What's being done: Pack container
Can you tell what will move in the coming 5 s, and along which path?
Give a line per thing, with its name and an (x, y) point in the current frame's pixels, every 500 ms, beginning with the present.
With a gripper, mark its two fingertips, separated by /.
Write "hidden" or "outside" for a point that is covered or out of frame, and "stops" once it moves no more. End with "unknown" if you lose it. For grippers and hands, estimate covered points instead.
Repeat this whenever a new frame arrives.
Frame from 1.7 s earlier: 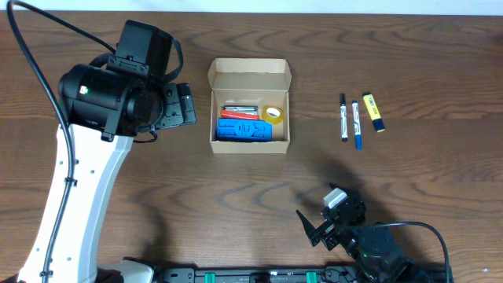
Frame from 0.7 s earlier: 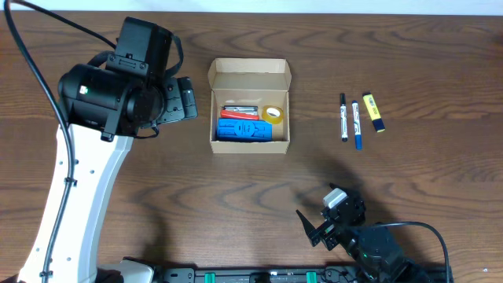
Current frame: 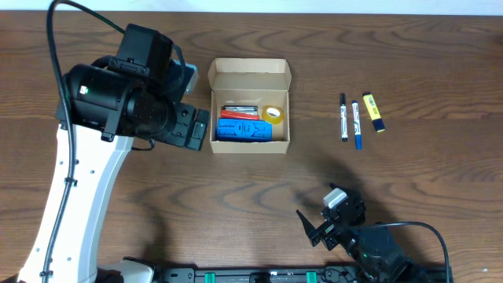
yellow highlighter: (373, 112) (373, 112) (373, 112) (373, 112) (373, 112) (373, 112) (373, 112) (374, 113) (375, 113) (375, 102) (375, 88)
robot's right gripper: (298, 212)/(330, 186) (288, 216)/(317, 188) (297, 194)/(331, 176) (313, 152)/(351, 144) (319, 132)/(357, 124) (345, 111)/(383, 106) (361, 103)/(394, 99) (362, 113)/(389, 109) (368, 110)/(383, 108) (372, 110)/(380, 109) (368, 76)/(375, 75)

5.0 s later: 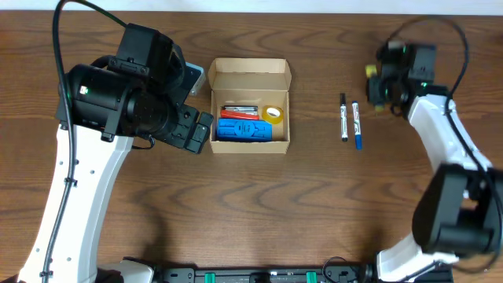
yellow highlighter: (375, 88) (329, 102) (283, 116) (247, 128) (252, 133) (264, 134) stops
robot's right gripper: (368, 76)/(375, 75) (267, 81)/(273, 76) (242, 122)/(245, 115) (245, 130)/(246, 123) (245, 140)/(249, 120) (273, 99)/(290, 79) (352, 90)/(376, 86) (354, 117)/(375, 116) (356, 126)/(372, 125) (354, 129)/(365, 127) (358, 127)/(361, 126)

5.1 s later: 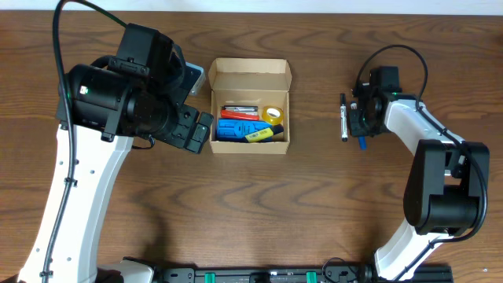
white marker with blue cap: (358, 126) (356, 57) (258, 68) (244, 106) (251, 116) stops
robot's right gripper: (358, 126)/(361, 126) (352, 56)/(354, 56) (260, 76)/(262, 73) (249, 109)/(249, 106) (251, 117)/(253, 106) (273, 81)/(280, 69) (353, 76)/(367, 72) (349, 107)/(362, 109) (342, 115)/(357, 117) (340, 122)/(355, 125) (343, 123)/(352, 125)

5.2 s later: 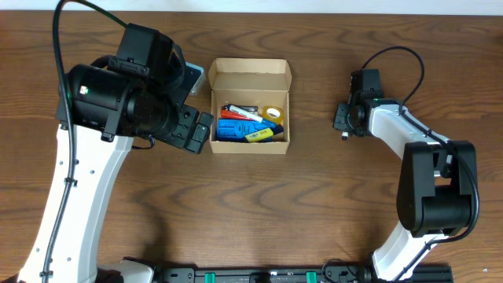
white marker with black cap: (347, 116) (346, 111) (275, 57) (248, 101) (243, 119) stops
robot's left gripper: (166, 117)/(206, 135) (166, 117)/(206, 135) (166, 117)/(206, 135) (166, 117)/(206, 135) (166, 117)/(206, 135) (166, 117)/(206, 135) (167, 110)/(208, 128) (169, 82)/(211, 99) (169, 60)/(183, 60) (192, 72)/(193, 72) (210, 79)/(210, 79)
robot's right gripper: (345, 122)/(350, 123) (343, 114)/(346, 115) (273, 71)/(277, 69) (251, 111)/(252, 108) (250, 123)/(254, 108) (250, 101)/(259, 87) (322, 73)/(322, 73) (309, 95)/(309, 95) (302, 85)/(302, 85) (300, 81)/(300, 81) (289, 82)/(289, 82)

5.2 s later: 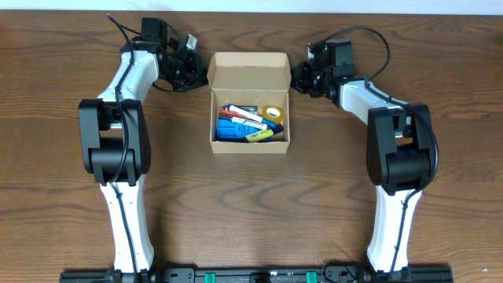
cardboard box with hinged lid: (250, 103) (248, 97) (247, 97) (248, 110) (249, 116) (249, 121) stops
robot's left gripper: (214, 79)/(214, 78) (213, 75)/(214, 75) (208, 42)/(208, 42) (207, 62)/(208, 62) (207, 94)/(208, 94) (222, 126)/(223, 126) (221, 138)/(222, 138) (195, 137)/(196, 137) (183, 213)/(184, 213) (165, 208)/(203, 227) (165, 208)/(203, 227)
robot's right gripper: (283, 76)/(283, 76) (273, 62)/(273, 62) (273, 53)/(273, 53) (275, 70)/(275, 70) (281, 97)/(281, 97) (284, 129)/(284, 129) (284, 133)/(284, 133) (298, 120)/(298, 120) (326, 193)/(326, 193) (316, 220)/(350, 199) (317, 222)/(351, 202)

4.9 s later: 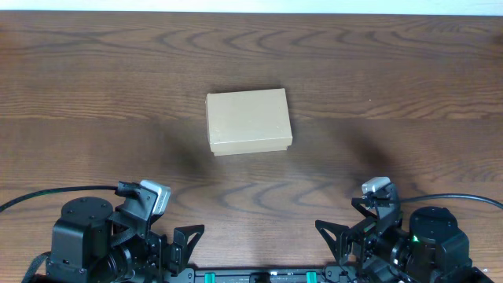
robot's left gripper: (165, 208)/(203, 227) (165, 177)/(204, 198) (189, 170)/(222, 193) (195, 180)/(226, 201) stops
robot's right gripper: (317, 222)/(351, 202) (317, 222)/(351, 202) (317, 222)/(351, 202) (317, 222)/(351, 202) (317, 222)/(351, 202) (317, 221)/(352, 201) (335, 191)/(376, 183) (326, 190)/(364, 183) stops

